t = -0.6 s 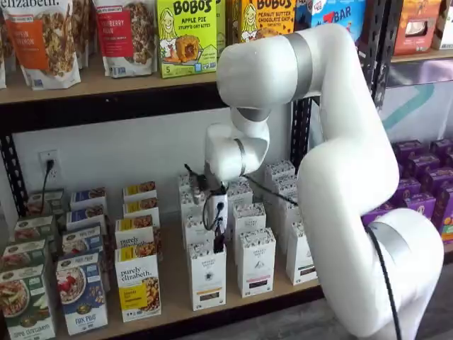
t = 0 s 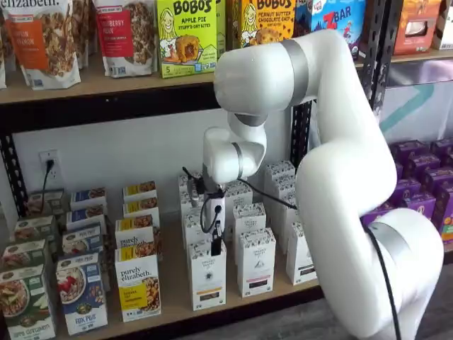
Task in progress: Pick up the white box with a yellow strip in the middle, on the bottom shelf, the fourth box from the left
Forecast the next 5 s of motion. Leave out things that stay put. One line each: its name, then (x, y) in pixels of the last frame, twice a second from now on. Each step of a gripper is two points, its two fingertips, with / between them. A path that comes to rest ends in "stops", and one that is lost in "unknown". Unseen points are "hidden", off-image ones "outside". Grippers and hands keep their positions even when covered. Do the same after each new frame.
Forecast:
white box with yellow strip: (207, 276) (207, 276) (207, 276) (207, 276) (207, 276) (208, 276) (208, 276) (210, 282) (215, 288) (223, 291) (230, 281)
robot gripper: (216, 255)/(211, 236) (216, 257)/(211, 238) (217, 259)/(211, 240) (217, 264)/(212, 245) (217, 268)/(211, 250) (215, 270)/(211, 255) (214, 273)/(211, 261) (214, 274)/(212, 263) (220, 279)/(216, 267) (228, 279)/(224, 267) (236, 269)/(231, 257)

